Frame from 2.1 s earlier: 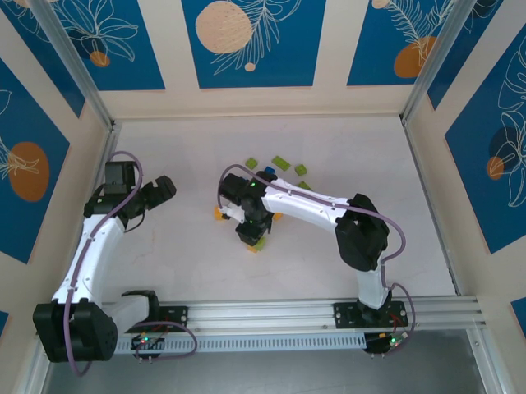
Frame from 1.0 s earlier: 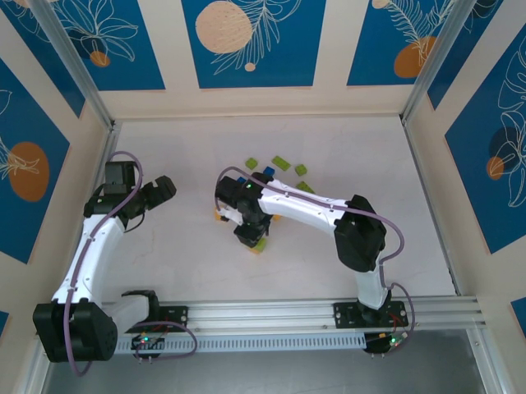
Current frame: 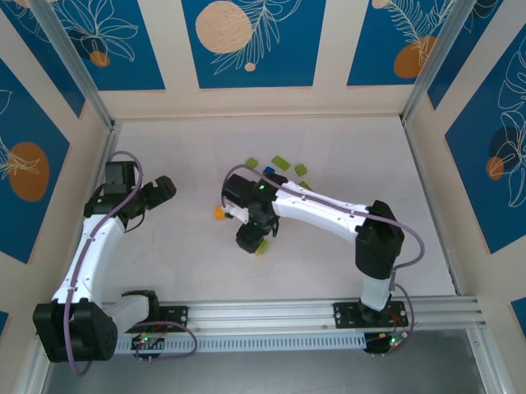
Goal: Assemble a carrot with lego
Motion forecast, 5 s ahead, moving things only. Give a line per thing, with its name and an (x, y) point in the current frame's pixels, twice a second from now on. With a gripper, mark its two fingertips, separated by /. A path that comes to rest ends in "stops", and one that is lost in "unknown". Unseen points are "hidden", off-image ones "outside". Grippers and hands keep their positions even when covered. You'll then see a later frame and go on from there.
long green lego brick: (306, 190) (306, 190) (306, 190) (306, 190) (306, 190) (307, 190) (286, 198) hidden hidden hidden (260, 237)
robot's right gripper: (251, 245)/(264, 225) (292, 195)/(311, 183) (299, 186)/(315, 177) (297, 189)/(313, 181) (300, 194)/(311, 188) (303, 193)/(310, 189) (282, 200)/(288, 195) (265, 224)/(270, 216) (259, 232)/(265, 225) (259, 237)/(265, 231) (258, 240)/(263, 233)

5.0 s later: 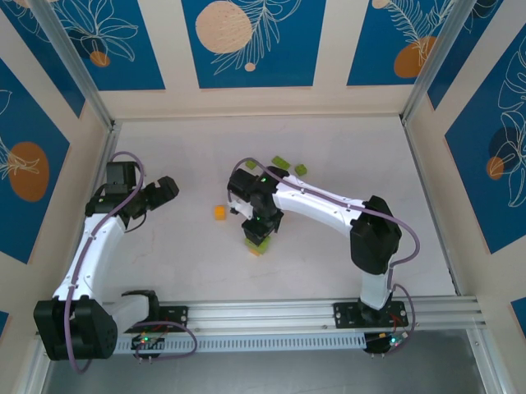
orange and green lego stack: (256, 245) (256, 245) (256, 245) (256, 245) (256, 245) (256, 245) (253, 255) (249, 262) (247, 268) stops
long green lego brick: (260, 237) (257, 239) (257, 239) (256, 239) (256, 240) (256, 240) (252, 250) (249, 256) (247, 261) (247, 261) hidden
robot's right gripper: (258, 240)/(263, 233) (255, 240)/(261, 234) (255, 241)/(261, 234) (254, 240)/(260, 234) (255, 242)/(261, 235) (256, 242)/(261, 235) (254, 251)/(257, 242) (249, 259)/(250, 249) (249, 264)/(249, 253) (250, 264)/(250, 251) (249, 267)/(249, 245)

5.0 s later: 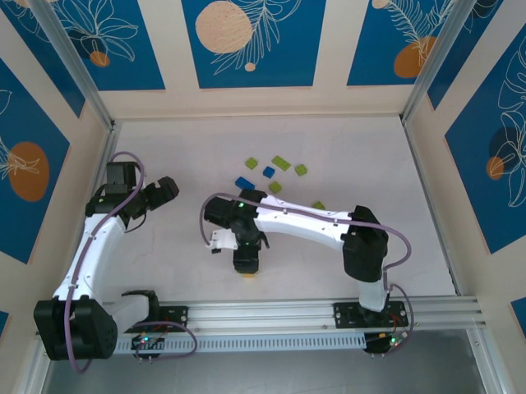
small green lego brick: (318, 208) (318, 208) (318, 208) (318, 208) (318, 208) (316, 208) (316, 208) (313, 207) (309, 209) (304, 216) (301, 219)
robot's left gripper: (148, 204)/(172, 190) (148, 204)/(172, 190) (149, 203)/(173, 190) (149, 203)/(173, 189) (149, 203)/(173, 189) (149, 203)/(173, 189) (149, 203)/(173, 189) (156, 201)/(178, 189) (203, 220)/(224, 228) (220, 244)/(237, 266) (237, 250)/(253, 275)
robot's right gripper: (249, 267)/(249, 245) (275, 210)/(289, 191) (303, 205)/(321, 197) (309, 210)/(326, 204) (309, 211)/(323, 208) (310, 210)/(321, 207) (311, 210)/(320, 208) (309, 207)/(317, 205) (301, 213)/(309, 211) (294, 222)/(302, 219) (293, 223)/(300, 220)

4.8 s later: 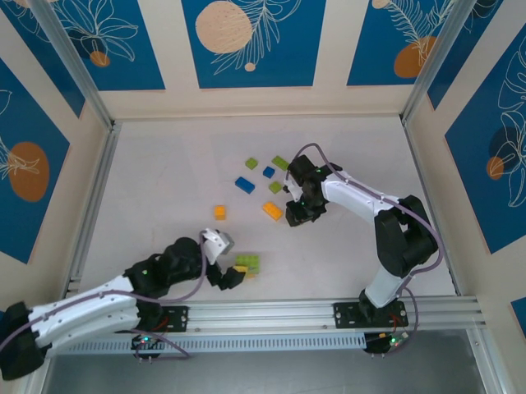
small green lego brick: (302, 218) (301, 223) (299, 228) (294, 232) (290, 234) (285, 236) (282, 240) (275, 248) (266, 252) (259, 253) (258, 252)
robot's left gripper: (229, 244)/(246, 267) (233, 247)/(249, 273) (239, 251)/(252, 278) (242, 249)/(254, 276) (242, 250)/(253, 274) (243, 251)/(253, 274) (243, 250)/(252, 269) (245, 254)/(251, 269) stops
robot's right gripper: (294, 223)/(301, 220) (292, 228)/(300, 225) (292, 232)/(300, 229) (289, 234)/(298, 231) (289, 238)/(297, 234) (282, 236)/(291, 232) (277, 242)/(286, 238) (275, 245)/(284, 241) (264, 254)/(273, 251) (256, 253)/(265, 249) (254, 254)/(262, 250)

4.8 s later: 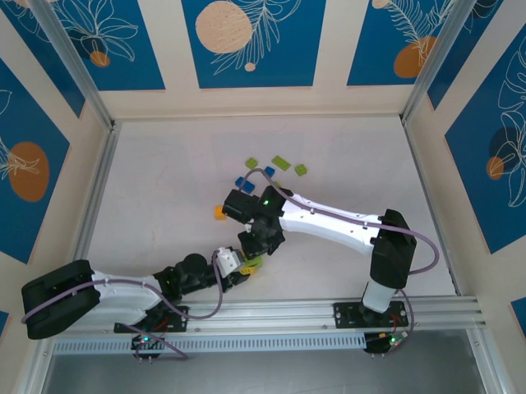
robot's right gripper: (254, 254)/(262, 250) (255, 255)/(263, 251) (257, 253)/(266, 250) (259, 254)/(268, 250) (260, 254)/(269, 250) (259, 254)/(269, 250) (256, 253)/(274, 246) (263, 244)/(280, 238) (265, 247)/(282, 241) (265, 247)/(281, 241) (261, 241)/(279, 234)

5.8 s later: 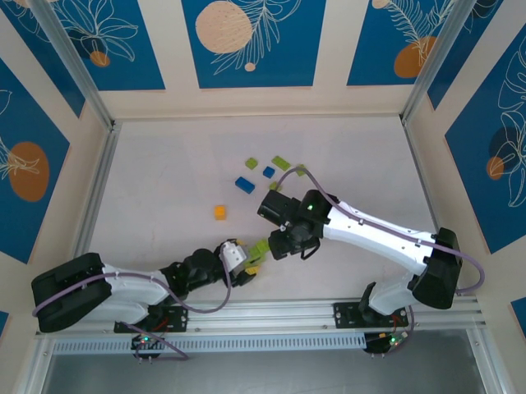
small green lego brick: (263, 246) (263, 246) (263, 245) (261, 244) (258, 240) (254, 238) (252, 237) (251, 237) (249, 236) (246, 236) (244, 236)
robot's left gripper: (245, 246)/(256, 265) (240, 234)/(257, 259) (243, 237)/(259, 263) (243, 235)/(259, 261) (246, 238)/(260, 264) (245, 237)/(259, 263) (241, 235)/(257, 259) (242, 236)/(257, 260) (243, 238)/(257, 263) (240, 235)/(256, 259) (240, 235)/(255, 259)
robot's right gripper: (280, 251)/(298, 244) (286, 262)/(303, 255) (279, 259)/(296, 253) (276, 249)/(292, 243) (276, 244)/(292, 238) (269, 237)/(285, 232) (262, 232)/(278, 226) (265, 227)/(281, 222) (258, 223)/(274, 219) (250, 226)/(265, 221) (248, 226)/(263, 220)

